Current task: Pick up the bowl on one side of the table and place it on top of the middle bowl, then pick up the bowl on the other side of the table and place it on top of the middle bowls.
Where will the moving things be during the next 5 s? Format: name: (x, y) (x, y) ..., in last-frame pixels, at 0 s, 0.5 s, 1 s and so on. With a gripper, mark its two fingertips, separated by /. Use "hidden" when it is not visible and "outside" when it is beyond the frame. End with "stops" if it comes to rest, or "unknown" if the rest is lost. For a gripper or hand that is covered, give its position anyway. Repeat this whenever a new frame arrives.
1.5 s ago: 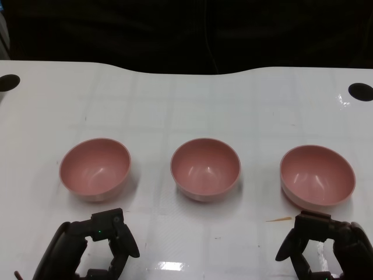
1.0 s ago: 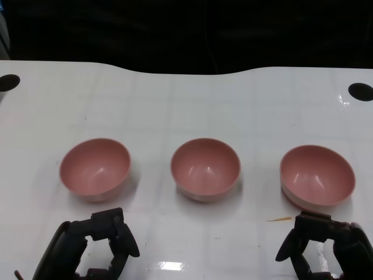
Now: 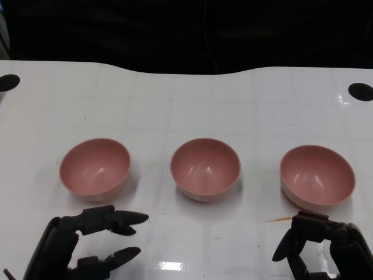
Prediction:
pink bowl: (95, 170) (95, 170) (95, 170) (95, 170) (95, 169) (102, 163) (126, 136) (154, 131) (178, 146) (203, 161) (208, 164)
left gripper: (139, 250)/(148, 217) (132, 235)/(137, 189) (124, 220)/(127, 160) (123, 212)/(123, 150) (118, 211)/(120, 165) (121, 198)/(125, 164) (142, 170)/(146, 141) (163, 168)/(171, 137) (179, 184)/(195, 150) (195, 200)/(218, 163) (205, 203)/(227, 142)

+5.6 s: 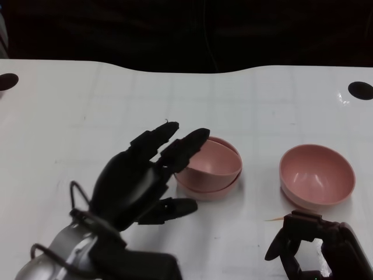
pink bowl: (317, 178) (317, 178) (317, 178) (317, 178) (317, 178) (317, 178) (317, 178) (316, 172) (307, 155) (282, 141) (249, 130)
left gripper: (196, 205)/(208, 131) (159, 209)/(173, 188) (121, 223)/(144, 228) (119, 230)/(134, 240) (120, 233)/(133, 242) (121, 235)/(134, 242) (123, 237)/(135, 243) (124, 237)/(136, 243) (125, 237)/(137, 243) (126, 238)/(138, 243) (128, 239)/(140, 244)
right gripper: (284, 250)/(266, 260) (285, 249)/(266, 257) (287, 247)/(268, 254) (286, 233)/(268, 227) (290, 228)/(274, 207) (295, 226)/(281, 189) (300, 224)/(288, 170) (301, 213)/(290, 175) (294, 195)/(287, 179) (271, 182)/(267, 168) (243, 174)/(240, 158)

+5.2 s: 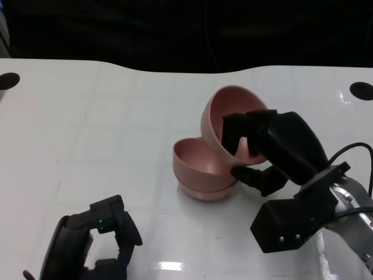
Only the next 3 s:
pink bowl: (235, 126) (221, 149) (214, 159) stops
left gripper: (128, 239)/(140, 244) (128, 239)/(140, 245) (129, 240)/(141, 246) (130, 240)/(142, 246) (131, 240)/(143, 246) (129, 245)/(141, 250) (127, 249)/(138, 253)
right gripper: (232, 171)/(230, 153) (231, 183)/(221, 159) (224, 175)/(201, 122) (245, 202)/(227, 148) (268, 226)/(254, 181) (296, 237)/(275, 237) (303, 244)/(284, 252)

